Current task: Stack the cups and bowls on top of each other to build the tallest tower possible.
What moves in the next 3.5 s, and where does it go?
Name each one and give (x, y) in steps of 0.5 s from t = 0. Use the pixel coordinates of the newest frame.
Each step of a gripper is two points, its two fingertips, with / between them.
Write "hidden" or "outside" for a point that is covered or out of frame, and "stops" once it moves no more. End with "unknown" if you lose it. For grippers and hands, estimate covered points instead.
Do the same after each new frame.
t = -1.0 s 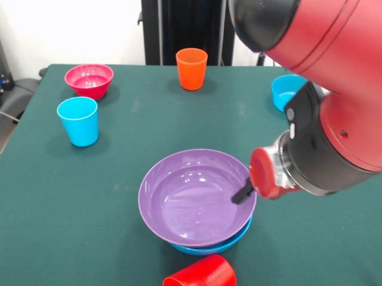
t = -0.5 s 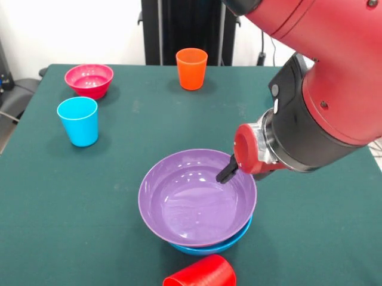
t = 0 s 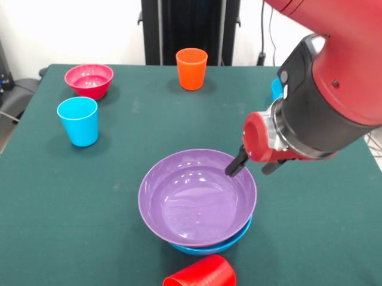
robot gripper: (229, 173)/(265, 171) (235, 167)/(270, 167) (232, 172)/(266, 173) (231, 181)/(265, 180) (232, 184)/(266, 184) (230, 185)/(264, 186) (222, 191)/(256, 193) (220, 191)/(254, 194)

